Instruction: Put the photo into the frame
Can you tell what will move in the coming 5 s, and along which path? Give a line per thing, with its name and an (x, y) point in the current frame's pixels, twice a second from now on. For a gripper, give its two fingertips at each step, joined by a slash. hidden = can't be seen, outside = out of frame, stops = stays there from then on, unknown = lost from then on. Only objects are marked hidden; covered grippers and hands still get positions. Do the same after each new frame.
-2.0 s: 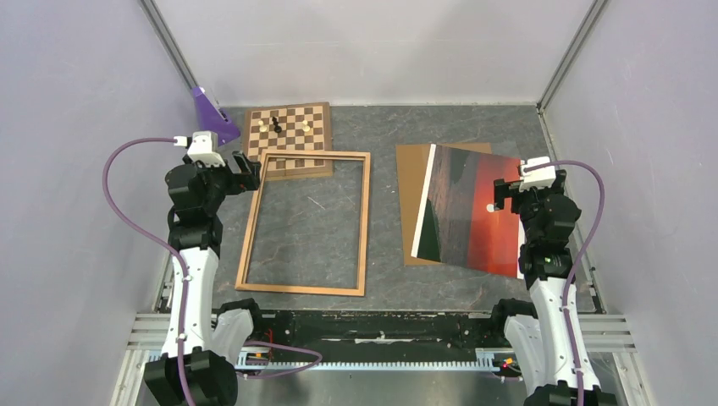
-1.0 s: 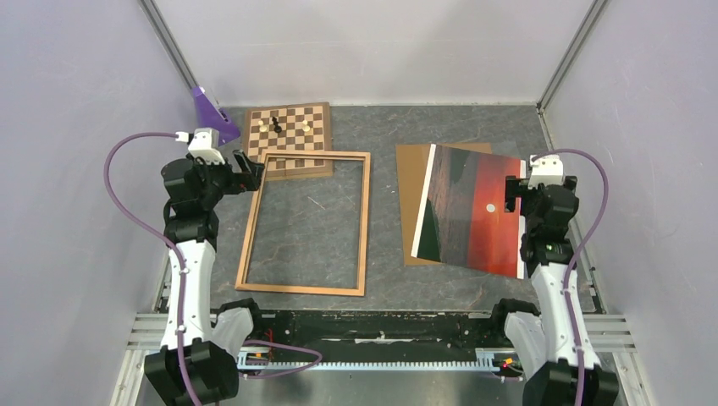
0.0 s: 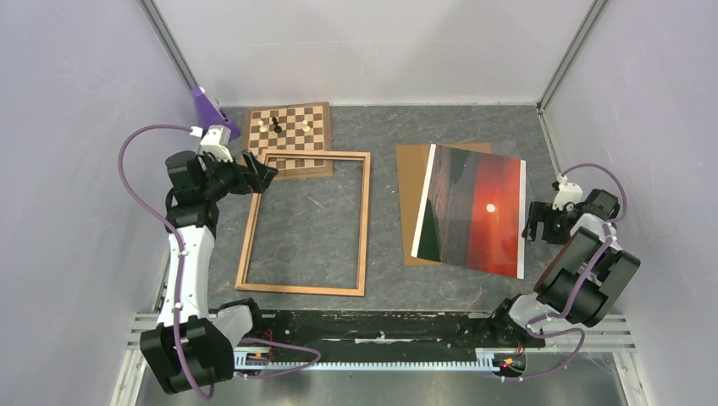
robot's left gripper: (250, 168)/(275, 170) (250, 168)/(275, 170) (263, 169)/(288, 173) (355, 185)/(377, 194) (411, 218)/(434, 220) (426, 229)/(450, 228) (431, 230)/(455, 227) stops
robot's right gripper: (524, 233)/(552, 236) (525, 234)/(551, 235) (522, 230)/(542, 227) stops

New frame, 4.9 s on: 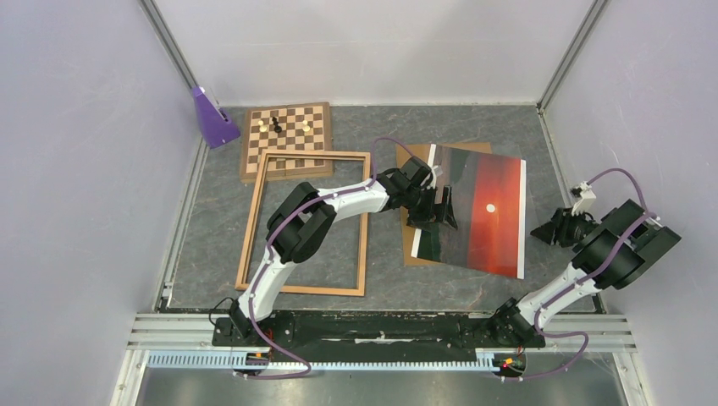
robot's left gripper: (432, 231)/(456, 229) (432, 231)/(455, 230) (431, 231)/(455, 230) (429, 230)/(453, 230) (426, 225)/(451, 228) (421, 221)/(445, 225) stops
robot's right gripper: (531, 232)/(539, 231) (531, 234)/(539, 233) (535, 235)/(539, 234) (538, 244)/(539, 244) (537, 242)/(537, 242) (530, 236)/(530, 236) (525, 239)/(526, 239) stops

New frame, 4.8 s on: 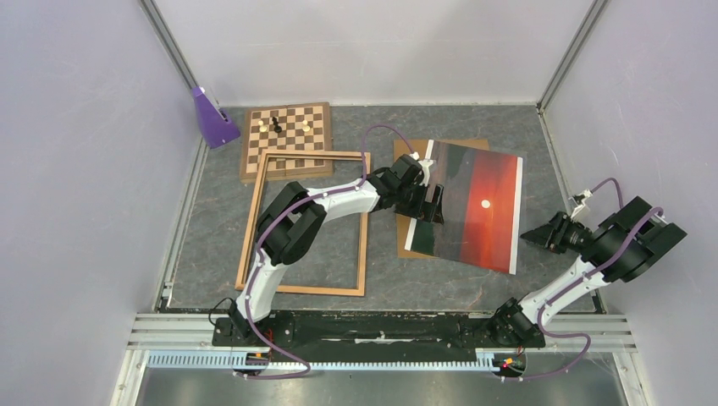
clear plastic sheet: (480, 205) (481, 205) (482, 204) (483, 204) (486, 206) (493, 209) (498, 211) (498, 210) (500, 210) (501, 207) (495, 197)
robot's right gripper: (523, 235)/(527, 238) (525, 238)/(529, 242) (525, 238)/(528, 243) (525, 238)/(527, 242) (520, 242)/(520, 248) (521, 247)/(522, 253) (521, 248)/(522, 253) (521, 251)/(521, 252) (524, 252)/(524, 252) (532, 248)/(532, 248) (536, 231)/(536, 231)

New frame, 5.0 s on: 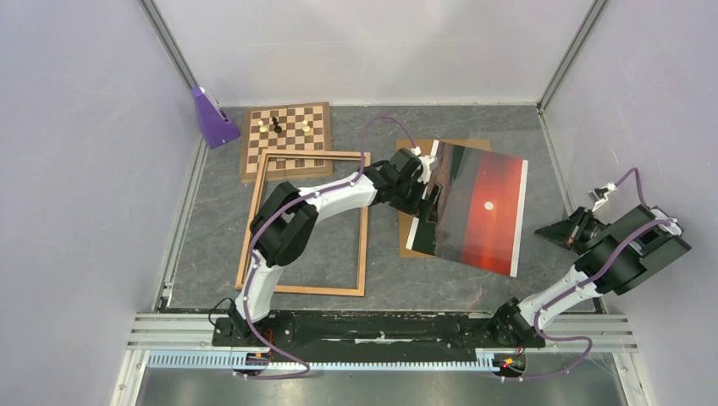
clear plastic sheet: (495, 196) (501, 172) (496, 166) (490, 160) (482, 163) (473, 166) (465, 169) (462, 170) (460, 172) (458, 172) (448, 172)
robot's left gripper: (413, 210)/(436, 219) (406, 178)/(429, 187) (408, 157)/(430, 163) (410, 170)/(430, 168) (410, 173)/(425, 169) (417, 169)/(429, 162) (418, 163)/(426, 158) (416, 165)/(421, 162) (416, 166)/(419, 165) (418, 171)/(418, 171) (410, 172)/(410, 172)
robot's right gripper: (537, 228)/(537, 228) (534, 203)/(534, 203) (519, 190)/(519, 190) (511, 181)/(511, 181) (501, 185)/(501, 185) (491, 191)/(491, 191) (489, 195)/(489, 195) (490, 200)/(490, 200) (490, 208)/(490, 208) (489, 208)/(492, 208) (486, 209)/(499, 208)

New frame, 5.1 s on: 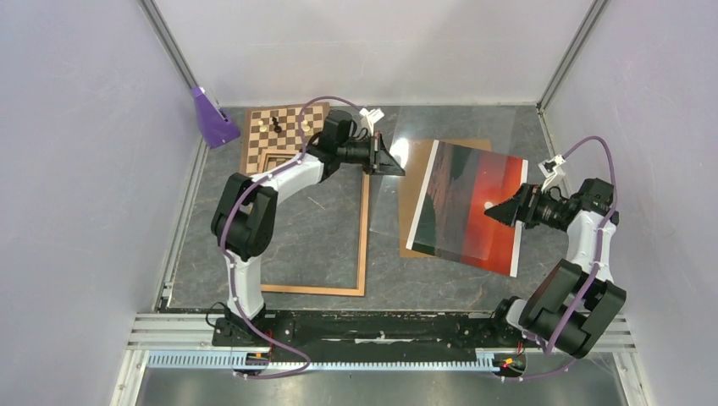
clear plastic sheet: (444, 172) (392, 178) (324, 194) (304, 209) (303, 215) stops
robot's left gripper: (403, 172)/(403, 172) (359, 179)/(359, 179) (305, 189)/(305, 189) (280, 201)/(280, 201) (278, 214)/(278, 214) (276, 210)/(276, 210) (275, 212)/(275, 212) stops
robot's right gripper: (486, 210)/(500, 208) (480, 205)/(501, 198) (432, 204)/(452, 191) (399, 210)/(417, 198) (382, 207)/(399, 197) (382, 204)/(399, 193) stops

